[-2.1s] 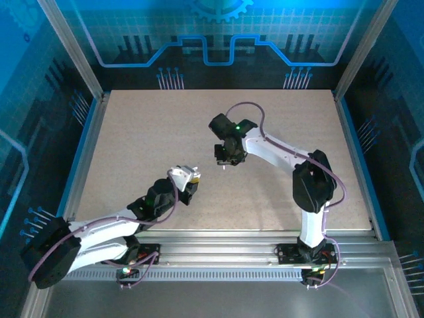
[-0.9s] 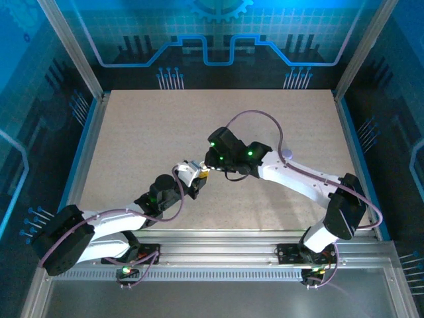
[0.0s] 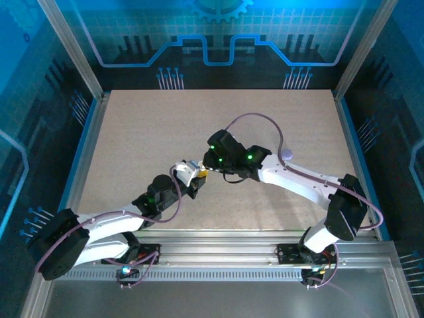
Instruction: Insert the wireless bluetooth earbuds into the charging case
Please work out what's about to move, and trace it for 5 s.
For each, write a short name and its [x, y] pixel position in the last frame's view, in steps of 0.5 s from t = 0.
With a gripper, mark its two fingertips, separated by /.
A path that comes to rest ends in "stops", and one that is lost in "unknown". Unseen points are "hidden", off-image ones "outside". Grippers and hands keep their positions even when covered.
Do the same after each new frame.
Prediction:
white earbud charging case: [202, 166] [201, 165] [201, 164] [208, 162] [213, 163] [217, 166] [219, 167] stops
white wireless earbud: [205, 167] [203, 166] [203, 165] [210, 164] [215, 165] [219, 168] [221, 169] stops
robot's left gripper: [203, 168]/[206, 171] [202, 166]/[205, 169] [202, 166]/[205, 169] [206, 164]/[210, 168] [214, 166]/[217, 171] [217, 169]/[219, 174] [219, 170]/[220, 175] stops
robot's right gripper: [207, 161]/[211, 162] [205, 160]/[212, 162] [206, 157]/[214, 159] [217, 155]/[227, 154] [236, 165]/[247, 155] [238, 181]/[245, 162] [238, 190]/[240, 169] [235, 189]/[235, 170] [231, 184]/[230, 166] [227, 179]/[226, 161] [226, 180]/[225, 161]

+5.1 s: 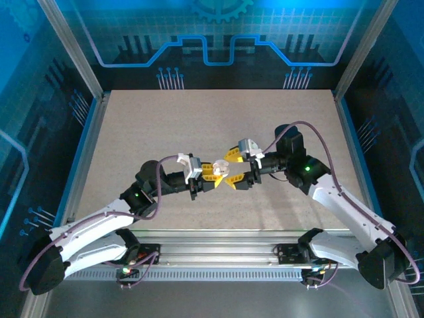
white earbud charging case: [221, 168] [221, 169] [221, 171] [220, 171] [221, 173] [227, 173] [235, 171] [242, 167] [246, 156] [258, 152] [263, 154]
robot's left gripper: [220, 171]/[222, 176] [220, 171]/[222, 175] [221, 171]/[222, 176] [220, 171]/[222, 176] [220, 172]/[222, 177] [222, 170]/[225, 181] [222, 166]/[229, 182] [218, 161]/[227, 175] [215, 160]/[226, 172] [215, 159]/[226, 170] [218, 158]/[229, 168]
robot's right gripper: [226, 180]/[224, 161] [224, 180]/[222, 164] [229, 181]/[227, 165] [225, 177]/[224, 167] [225, 174]/[225, 170] [233, 176]/[233, 172] [240, 170]/[241, 167] [246, 167]/[247, 165] [248, 156]/[250, 155] [260, 152]/[261, 152] [265, 153]/[267, 154]

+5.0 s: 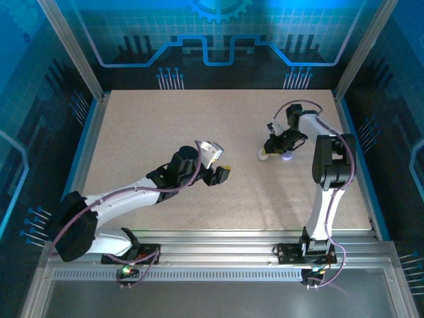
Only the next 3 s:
robot's left gripper: [218, 158]/[229, 168] [218, 158]/[230, 168] [217, 157]/[229, 168] [168, 129]/[192, 135] [123, 157]/[146, 152] [132, 150]/[155, 148] [131, 149]/[154, 146]
robot's right gripper: [265, 153]/[267, 154] [267, 154]/[271, 154] [268, 149]/[276, 149] [273, 130]/[289, 130] [276, 152]/[297, 150] [270, 153]/[291, 148] [271, 151]/[293, 147]

